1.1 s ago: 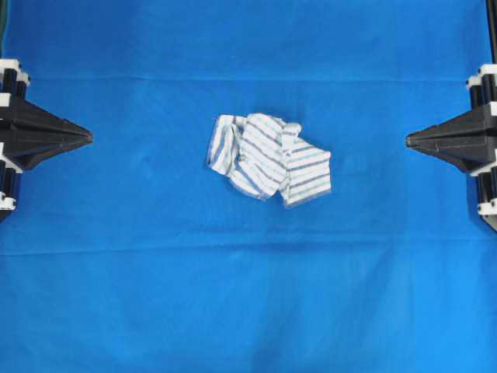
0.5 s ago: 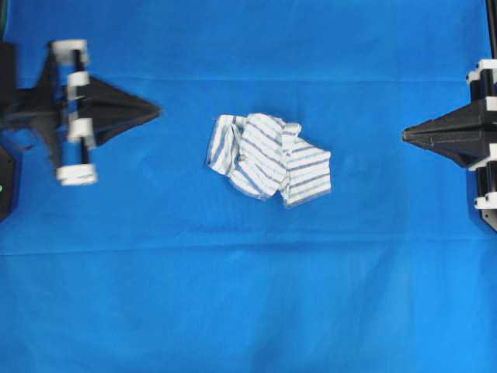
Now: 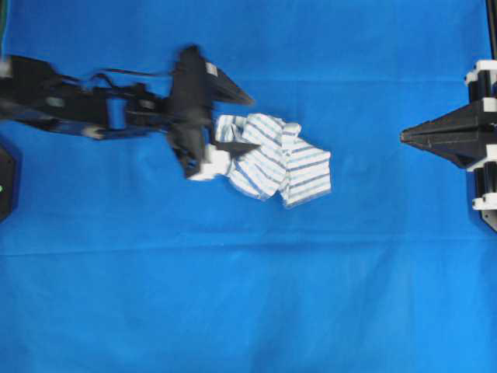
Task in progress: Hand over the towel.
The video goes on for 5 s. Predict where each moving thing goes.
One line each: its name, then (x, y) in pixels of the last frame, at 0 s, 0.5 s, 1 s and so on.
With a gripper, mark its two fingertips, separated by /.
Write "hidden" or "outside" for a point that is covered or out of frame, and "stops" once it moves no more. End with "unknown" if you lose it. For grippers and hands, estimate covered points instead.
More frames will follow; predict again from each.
white towel with blue stripes: (269, 159) (269, 159) (274, 154) (268, 151) (254, 149) (241, 147) (233, 147) (222, 149) (213, 148) (209, 148) (204, 153)
robot's left gripper: (261, 96)/(270, 151) (282, 119)/(290, 167) (283, 139)/(285, 151) (283, 124)/(284, 135) (210, 121)/(210, 134) (203, 122)/(203, 135) (203, 122)/(203, 135) (204, 123)/(203, 136) (203, 124)/(203, 137) (203, 127)/(203, 141) (176, 94)/(173, 171)
robot's right gripper: (396, 156)/(394, 137) (389, 159)/(387, 141) (388, 160)/(387, 142) (388, 160)/(387, 142) (388, 160)/(387, 142) (368, 165)/(367, 147) (285, 213)/(278, 145) (195, 221)/(191, 152) (183, 202)/(181, 163) (183, 193)/(182, 173) (190, 193)/(189, 173)

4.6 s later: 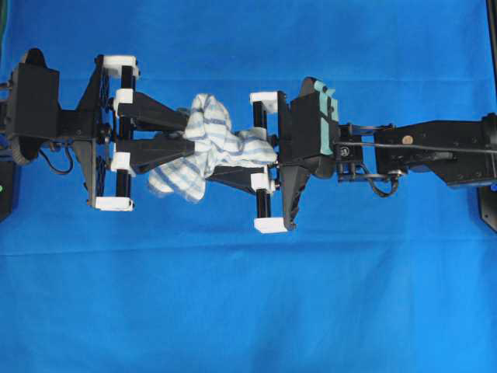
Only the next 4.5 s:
white towel with blue stripes: (208, 148) (203, 154) (218, 155) (227, 163) (224, 170) (222, 171) stops
robot's left gripper: (203, 127)/(203, 142) (158, 91)/(154, 169) (112, 89)/(106, 168) (112, 89)/(106, 168) (113, 89)/(108, 167) (114, 90)/(108, 168) (114, 90)/(108, 168) (114, 90)/(108, 168) (114, 91)/(108, 169) (80, 89)/(72, 168)
robot's right gripper: (183, 193)/(182, 173) (194, 192)/(193, 172) (202, 192)/(201, 172) (219, 207)/(219, 190) (226, 207)/(226, 193) (227, 207)/(227, 190) (226, 217)/(229, 166) (248, 190)/(248, 125) (292, 179)/(288, 106) (346, 170)/(342, 94)

